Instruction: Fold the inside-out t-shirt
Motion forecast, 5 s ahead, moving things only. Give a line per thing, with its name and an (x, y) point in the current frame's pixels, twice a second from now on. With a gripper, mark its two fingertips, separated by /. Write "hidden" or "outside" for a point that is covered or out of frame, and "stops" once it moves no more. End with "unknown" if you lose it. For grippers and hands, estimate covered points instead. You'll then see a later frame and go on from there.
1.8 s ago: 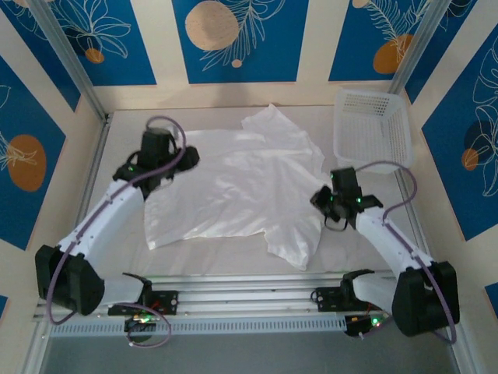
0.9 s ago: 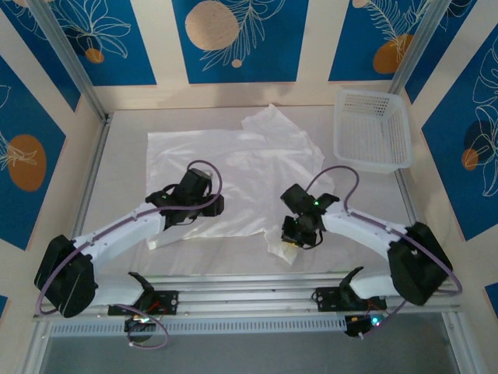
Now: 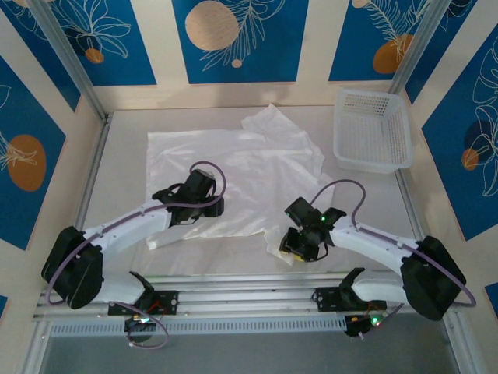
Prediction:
white t-shirt: (243, 185) (243, 185) (243, 185) (242, 184) (242, 183) (242, 180) (241, 176) stops
robot's left gripper: (205, 204)/(219, 205) (204, 205)/(218, 205) (202, 204)/(216, 204) (178, 204)/(194, 202) (144, 235)/(157, 227) (153, 244)/(157, 240) (151, 226)/(151, 226) (148, 205)/(148, 205) (146, 201)/(150, 197) (149, 214)/(156, 208) (153, 211)/(156, 207)
robot's right gripper: (285, 250)/(295, 255) (285, 253)/(286, 253) (298, 239)/(298, 239) (302, 227)/(302, 227) (307, 213)/(307, 213) (307, 216)/(307, 216) (315, 209)/(315, 209) (319, 192)/(319, 192) (317, 191)/(317, 191) (312, 191)/(313, 191) (311, 191)/(311, 191)

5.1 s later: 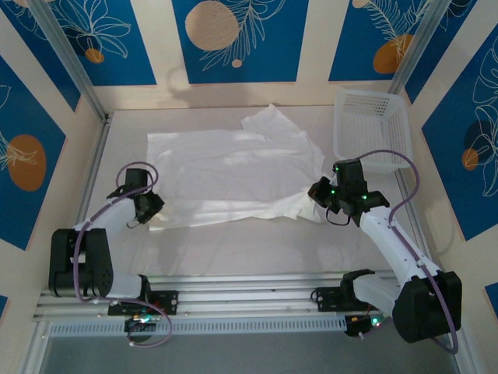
white t-shirt: (240, 173) (240, 149) (238, 121) (249, 150) (231, 115) (229, 121) (231, 151) (236, 168) (236, 177) (234, 184) (233, 189)
robot's left gripper: (153, 210)/(156, 208) (122, 134)/(122, 134) (38, 104)/(38, 104) (103, 62)/(103, 62) (85, 37)/(85, 37) (141, 150)/(141, 150) (141, 181)/(141, 181) (122, 184)/(132, 178) (173, 151)/(173, 151) (161, 160)/(161, 160) (158, 160)/(160, 158)
robot's right gripper: (311, 191)/(311, 191) (336, 117)/(336, 117) (402, 57)/(402, 57) outside (352, 0)/(352, 0) (300, 131)/(300, 131) (316, 165)/(316, 165) (341, 173)/(352, 179) (292, 171)/(292, 171) (290, 201)/(290, 202) (290, 227)/(293, 229)

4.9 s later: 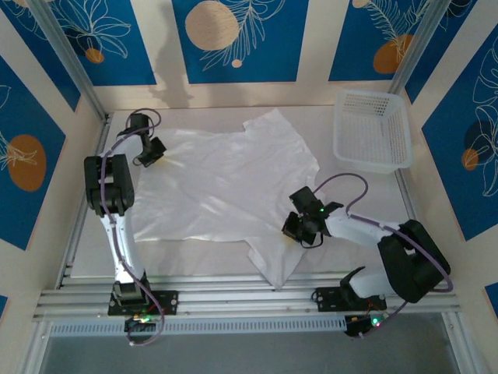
white t-shirt: (233, 189) (232, 189) (232, 189) (235, 189) (235, 189) (235, 190) (237, 185) (239, 179) (240, 174) stops
robot's left gripper: (159, 157)/(159, 157) (142, 163)/(151, 156) (136, 216)/(147, 207) (131, 243)/(142, 232) (136, 245)/(142, 237) (134, 247)/(140, 240) (137, 245)/(137, 245) (137, 213)/(137, 213) (139, 196)/(139, 196) (140, 203)/(145, 199) (146, 179)/(158, 171)
robot's right gripper: (288, 233)/(288, 233) (312, 228)/(318, 233) (306, 235)/(306, 235) (321, 220)/(321, 220) (323, 219)/(323, 219) (321, 218)/(321, 218) (325, 231)/(325, 231) (327, 209)/(327, 209) (327, 185)/(327, 185) (320, 178)/(321, 179) (308, 194)/(317, 201)

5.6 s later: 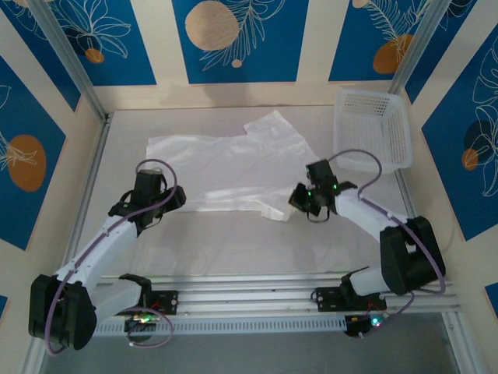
white t-shirt: (238, 171) (238, 170) (236, 179) (232, 202) (230, 208) stops
robot's left gripper: (165, 200)/(180, 194) (163, 203)/(179, 197) (168, 188)/(168, 188) (158, 228)/(158, 228) (149, 199)/(161, 193) (148, 188)/(162, 183) (147, 188)/(164, 181) (130, 173)/(142, 164) (130, 182)/(142, 175) (134, 178)/(134, 178) (135, 173)/(135, 173)
robot's right gripper: (292, 202)/(292, 203) (290, 155)/(298, 160) (305, 191)/(307, 192) (307, 222)/(310, 225) (292, 157)/(300, 157) (288, 155)/(298, 154) (289, 159)/(289, 159) (290, 157)/(291, 157) (290, 157)/(290, 157) (295, 160)/(295, 160) (300, 155)/(300, 155)

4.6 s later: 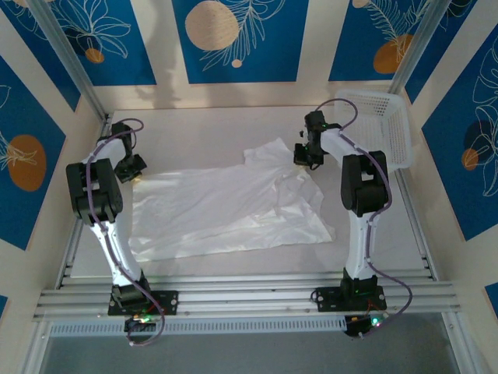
white t-shirt: (233, 207) (233, 209) (235, 214) (234, 224) stops
robot's left gripper: (135, 178)/(135, 178) (133, 174)/(133, 174) (131, 197)/(131, 197) (129, 222)/(129, 222) (121, 208)/(131, 197) (154, 202)/(168, 195) (154, 205)/(168, 199) (177, 198)/(193, 194) (181, 197)/(199, 194) (181, 200)/(199, 197) (182, 203)/(189, 202)
robot's right gripper: (299, 163)/(299, 163) (303, 153)/(303, 153) (309, 167)/(309, 167) (316, 208)/(316, 209) (307, 174)/(318, 178) (300, 187)/(300, 187) (306, 218)/(314, 221) (274, 192)/(285, 194) (269, 202)/(269, 202) (269, 227)/(279, 228) (281, 231)/(283, 231)

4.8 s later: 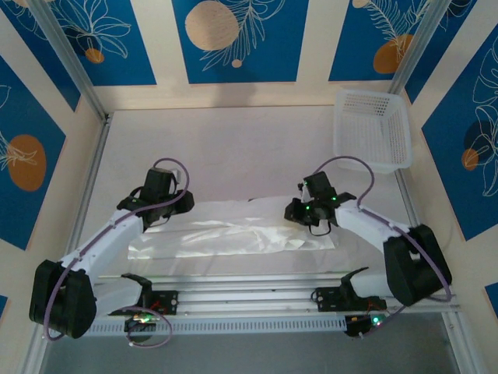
white t-shirt: (233, 226) (234, 227) (233, 225) (230, 211) (219, 205) (213, 207) (213, 206) (213, 205) (211, 195) (210, 179) (204, 164)
robot's left gripper: (184, 202)/(191, 200) (184, 205)/(184, 205) (177, 219)/(177, 219) (199, 173)/(199, 173) (214, 135)/(214, 135) (184, 171)/(193, 167) (181, 231)/(194, 224) (194, 243)/(204, 237) (201, 243)/(201, 243) (195, 219)/(195, 219) (179, 155)/(181, 154)
robot's right gripper: (286, 215)/(289, 216) (286, 255)/(287, 256) (297, 217)/(297, 217) (284, 216)/(284, 216) (220, 242)/(220, 242) (246, 231)/(256, 232) (240, 243)/(240, 243) (241, 238)/(241, 238) (249, 247)/(249, 247) (239, 212)/(239, 212) (224, 147)/(229, 148)

